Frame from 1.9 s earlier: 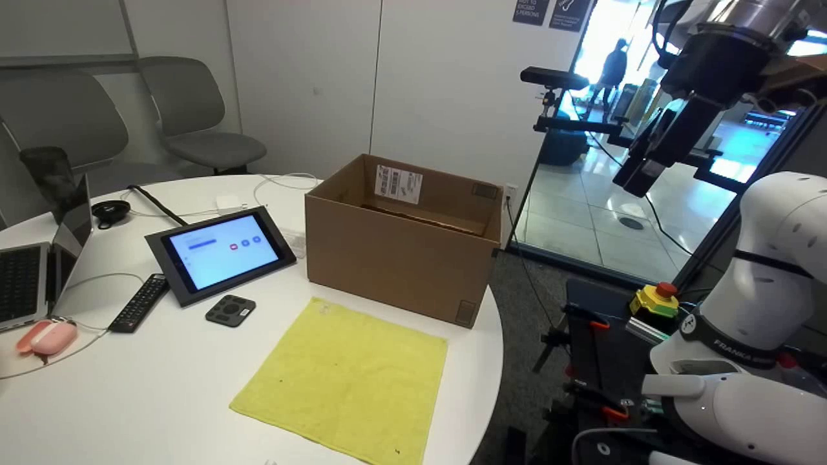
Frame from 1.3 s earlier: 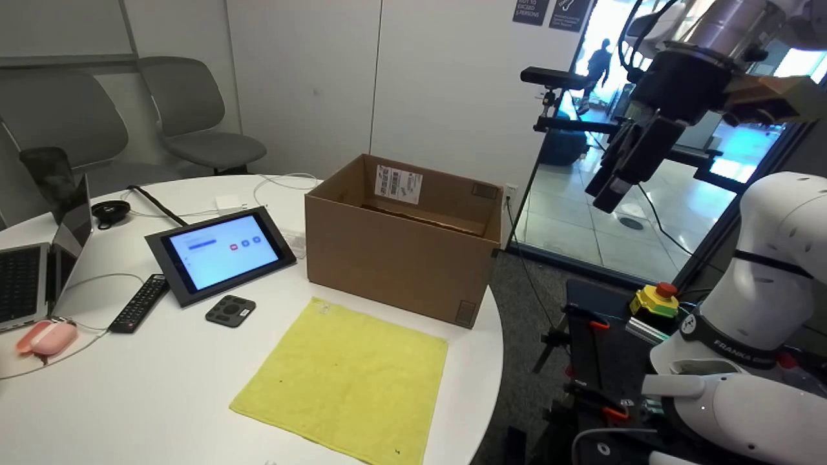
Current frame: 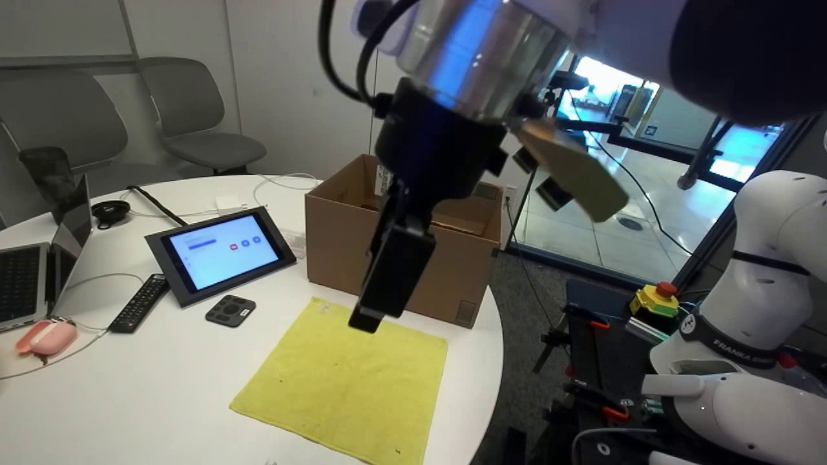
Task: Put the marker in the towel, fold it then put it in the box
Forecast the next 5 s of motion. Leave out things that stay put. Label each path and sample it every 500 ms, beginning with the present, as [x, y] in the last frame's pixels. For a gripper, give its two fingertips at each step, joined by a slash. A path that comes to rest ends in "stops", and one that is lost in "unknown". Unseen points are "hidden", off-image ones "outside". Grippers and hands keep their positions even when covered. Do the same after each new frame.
gripper: [374, 254]/[362, 318] [291, 310]/[268, 379] [273, 353]/[253, 416] [263, 393]/[245, 462] [237, 431]/outside [229, 456]/outside outside outside [239, 463]/outside [240, 464]/outside [250, 457]/outside

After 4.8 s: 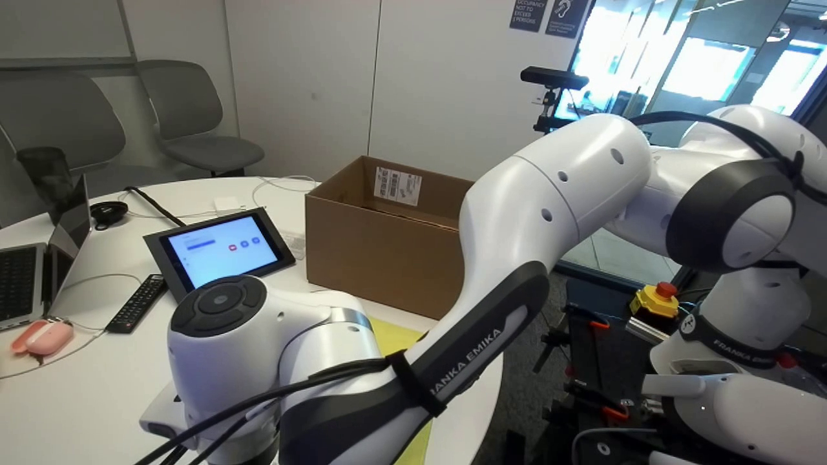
gripper: [243, 461]/outside [262, 451]/outside [260, 445]/outside [259, 459]/outside [264, 463]/outside outside [251, 459]/outside [249, 464]/outside outside outside [246, 434]/[250, 442]

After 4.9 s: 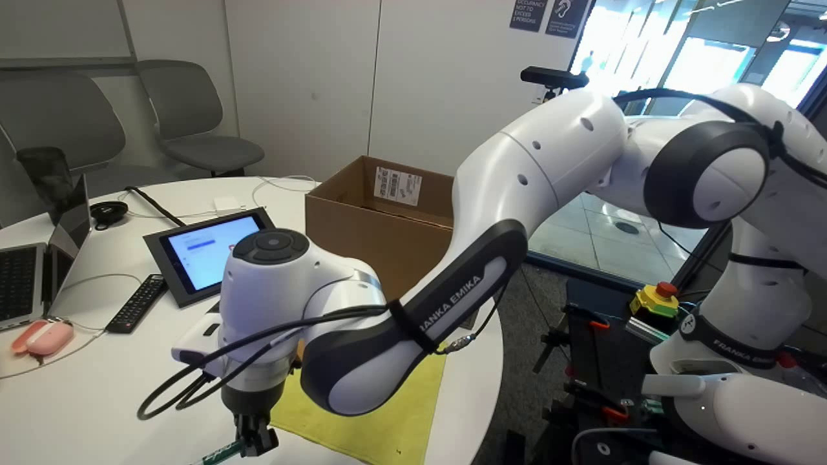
green marker: [221, 455] [257, 419] [326, 368] [336, 371] [347, 373] [356, 376] [347, 383] [347, 377] [350, 370] stops
gripper: [244, 440]/[247, 448] [286, 398]/[291, 405] [346, 353]/[351, 358] [380, 335]/[385, 339] [377, 342]/[383, 345] [363, 359]/[369, 362] [353, 366]/[359, 368] [354, 360]/[360, 362] [356, 355]/[362, 357] [350, 347]/[374, 356] [347, 328]/[379, 347]

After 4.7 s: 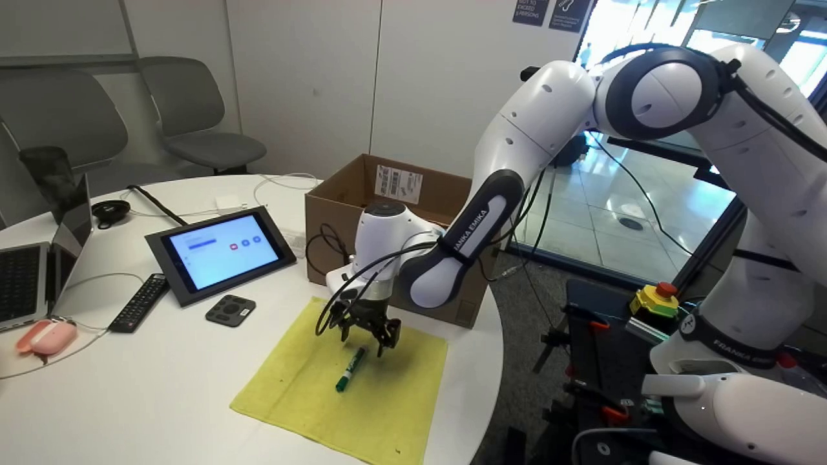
gripper: [346, 340]/[378, 353] [351, 321]/[380, 344] [351, 333]/[369, 367] [353, 342]/[351, 380] [383, 346]/[366, 380] [420, 362]/[390, 390] [463, 387]/[424, 406] [474, 376]/[432, 378] [476, 358]/[438, 349] [474, 356]/[437, 346] [460, 350]/[425, 339]

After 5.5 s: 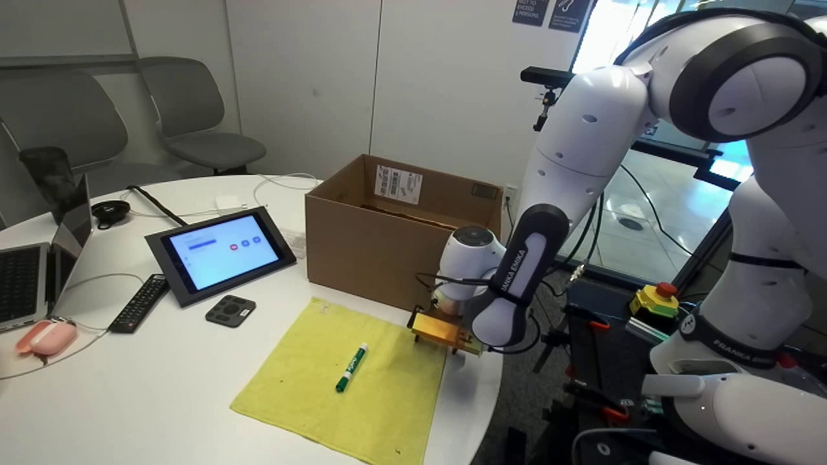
yellow towel: [349, 382] [351, 382] [355, 382] [359, 383] [358, 383] [356, 382] [347, 379] [337, 376] [331, 373] [327, 370] [322, 367]
gripper: [452, 351]/[418, 340] [443, 351]/[420, 343] [438, 351]/[425, 347] [437, 353]/[435, 353] [440, 355]/[438, 354] [423, 333]/[421, 333] [385, 316]/[383, 315] [354, 309]/[353, 308] [347, 303]/[347, 303] [335, 297]/[335, 297] [332, 312]/[321, 296]

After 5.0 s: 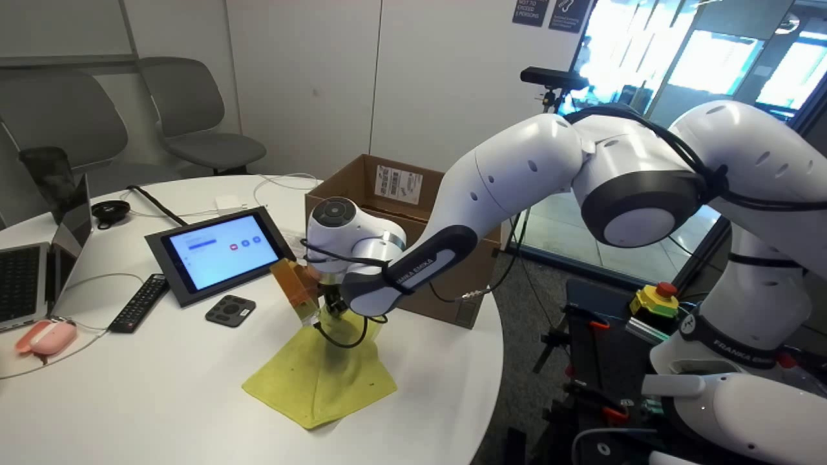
gripper: [332, 312]/[321, 296] [331, 310]/[307, 282] [346, 323]/[311, 299] [388, 358]/[347, 345] [400, 377]/[360, 379] [407, 370]/[367, 377] [402, 372]/[363, 382] [405, 381]/[367, 394] [398, 384]/[372, 393] [384, 386]/[382, 387] [376, 365]/[373, 366]

